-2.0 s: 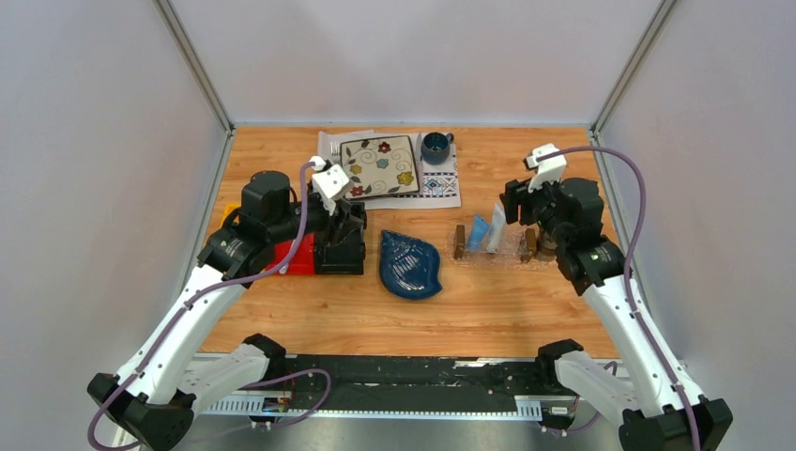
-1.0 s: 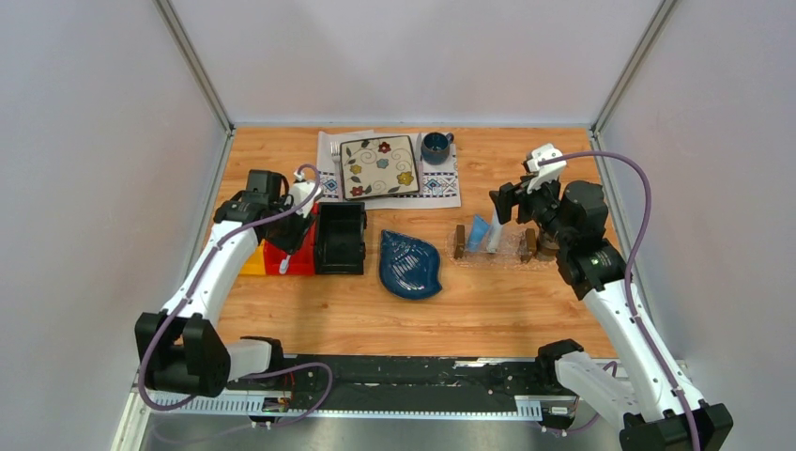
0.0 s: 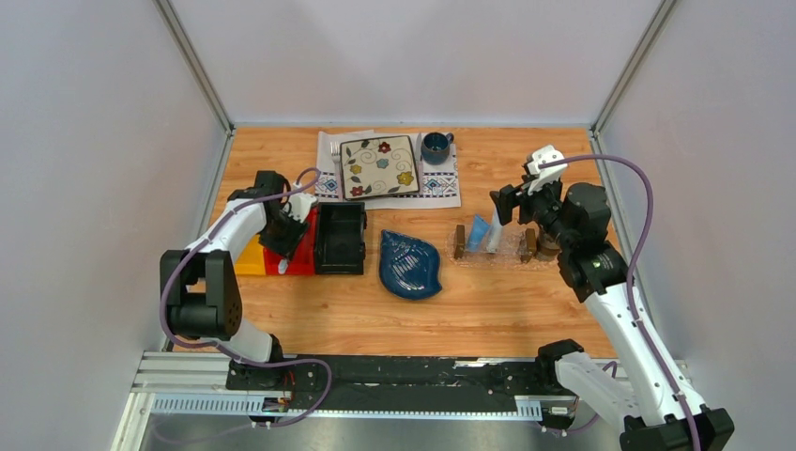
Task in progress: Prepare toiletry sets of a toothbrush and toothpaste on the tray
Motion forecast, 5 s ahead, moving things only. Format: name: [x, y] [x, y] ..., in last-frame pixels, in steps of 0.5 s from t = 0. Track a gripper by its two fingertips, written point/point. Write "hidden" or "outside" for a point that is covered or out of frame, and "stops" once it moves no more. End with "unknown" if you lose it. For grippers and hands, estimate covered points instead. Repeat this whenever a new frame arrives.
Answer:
robot's left gripper: [280, 253]/[291, 259] [285, 254]/[292, 258] [286, 250]/[292, 253] [287, 250]/[288, 250] [282, 244]/[282, 244] [281, 238]/[290, 241] [290, 249]/[300, 251] [294, 255]/[303, 258] [292, 256]/[300, 259] [292, 257]/[294, 257] [282, 249]/[283, 250]

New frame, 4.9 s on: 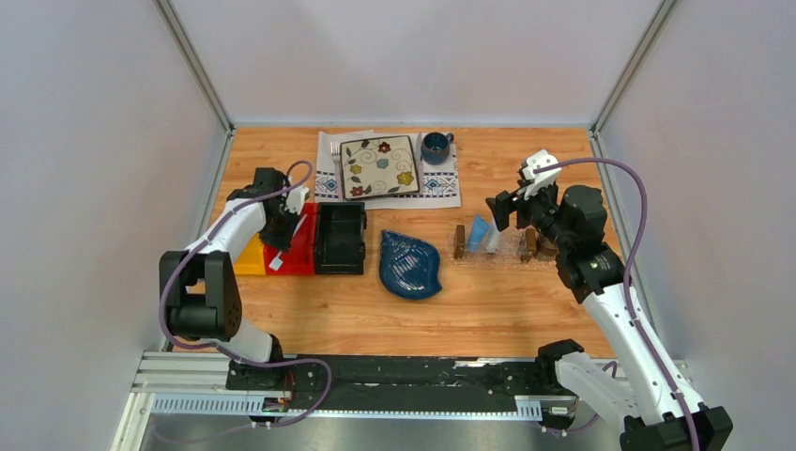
light blue toothbrush: [289, 243] [292, 214] [310, 216] [333, 226] [350, 234] [354, 238] [356, 236] [357, 232] [358, 227] [371, 176] [380, 150]
robot's left gripper: [285, 250]/[286, 251] [282, 220]/[282, 220] [326, 233]/[327, 233] [344, 234]/[345, 235] [352, 245]/[352, 245] [358, 249]/[358, 250] [361, 253]/[361, 254] [360, 243]/[361, 247] [339, 217]/[346, 233] [291, 173]/[317, 197] [340, 162]/[360, 183]
robot's right gripper: [487, 199]/[518, 181] [475, 208]/[502, 185] [436, 216]/[452, 176] [403, 238]/[408, 198] [396, 230]/[398, 192] [391, 237]/[391, 203] [388, 231]/[388, 215] [390, 230]/[389, 225] [391, 234]/[391, 229] [398, 200]/[400, 196] [385, 195]/[386, 192]

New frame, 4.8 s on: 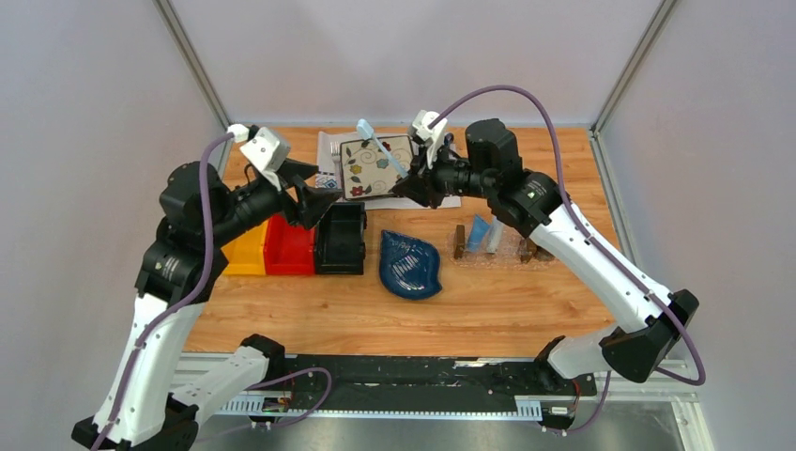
light blue toothbrush: [384, 151] [372, 148] [367, 147] [366, 147] [366, 150] [374, 174] [388, 205] [394, 215] [396, 217] [396, 216] [402, 207]
robot's left gripper: [320, 167]/[343, 188] [362, 153]/[376, 174] [376, 149]/[384, 167] [382, 157]/[386, 167] [386, 163]/[386, 163] [383, 179]/[383, 179] [398, 216]/[398, 216] [401, 225]/[401, 225] [402, 226]/[402, 226] [403, 225]/[403, 225] [402, 215]/[403, 226]
robot's right gripper: [393, 189]/[395, 185] [376, 195]/[377, 192] [372, 195]/[373, 192] [371, 195]/[372, 192] [369, 199]/[373, 185] [391, 209]/[402, 181] [397, 203]/[408, 172] [391, 207]/[397, 182] [391, 205]/[394, 191] [388, 202]/[389, 197] [390, 196]/[390, 196]

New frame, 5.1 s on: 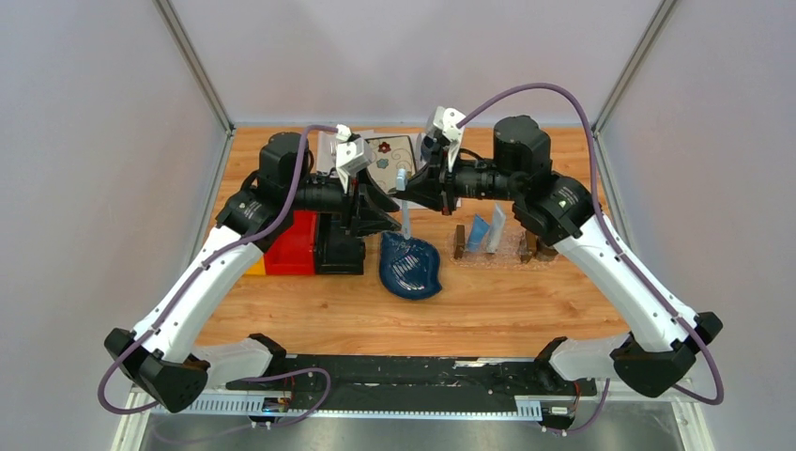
light blue toothbrush: [404, 204] [472, 185] [520, 194] [530, 207] [525, 211] [520, 214] [519, 216] [518, 218] stops
robot's left gripper: [400, 210]/[402, 226] [375, 192]/[382, 212] [372, 194]/[380, 212] [371, 200]/[379, 217] [371, 202]/[379, 219] stops
robot's right gripper: [398, 191]/[398, 190] [471, 171]/[471, 170] [532, 177]/[533, 177] [532, 195]/[533, 195] [527, 194]/[528, 194] [522, 201]/[522, 200] [520, 200]/[521, 200] [518, 201]/[519, 201] [518, 202]/[518, 202] [514, 207]/[515, 207] [513, 209]/[514, 208]

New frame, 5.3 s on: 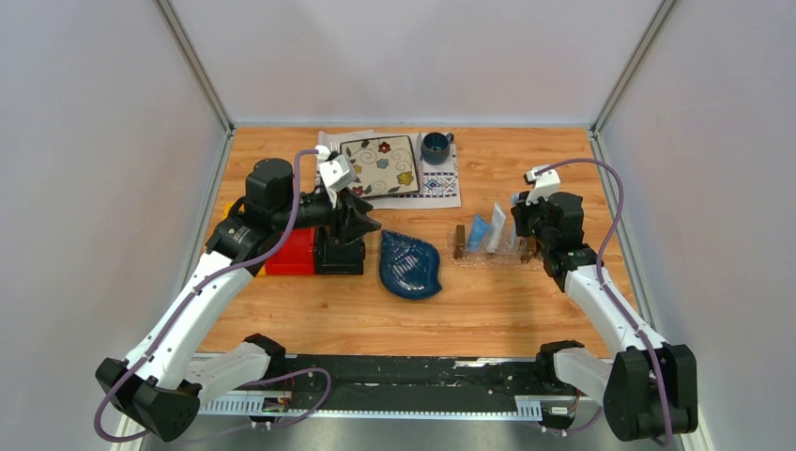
robot's left gripper: [373, 208]/[381, 224] [374, 209]/[381, 225] [374, 209]/[381, 225] [374, 209]/[381, 225] [374, 209]/[381, 226] [374, 210]/[381, 226] [374, 211]/[381, 227] [373, 212]/[380, 229] [373, 214]/[380, 231] [371, 214]/[378, 231] [349, 198]/[364, 219]
robot's right gripper: [513, 209]/[514, 209] [512, 209]/[513, 209] [512, 210]/[512, 210] [511, 211]/[513, 210] [509, 211]/[515, 210] [513, 211]/[519, 209] [513, 213]/[523, 211] [511, 217]/[522, 214] [512, 222]/[525, 219] [517, 222]/[531, 219] [535, 190]/[567, 185]

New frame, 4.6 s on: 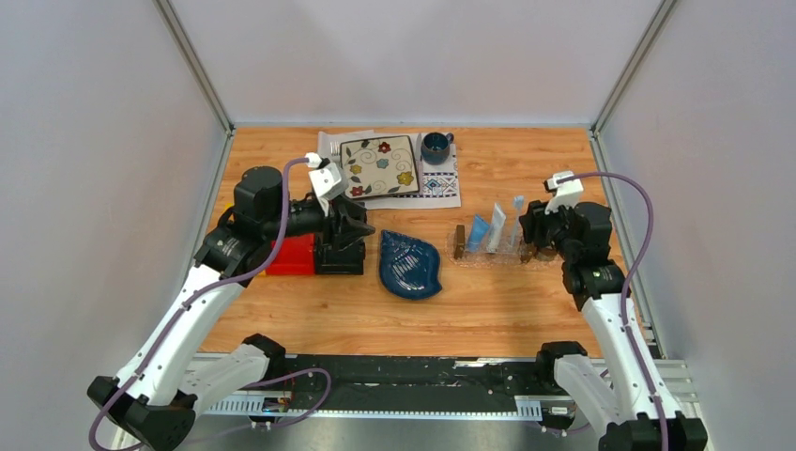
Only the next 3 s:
robot's left gripper: [367, 210]/[375, 228] [338, 196]/[357, 216] [267, 186]/[302, 201] [240, 182]/[281, 189] [252, 177]/[292, 182] [258, 176]/[297, 182] [260, 178]/[298, 184]
robot's right gripper: [520, 217]/[536, 214] [535, 184]/[577, 177] [536, 164]/[583, 154] [530, 169]/[575, 160] [541, 156]/[588, 150] [537, 165]/[583, 161] [539, 165]/[585, 161]

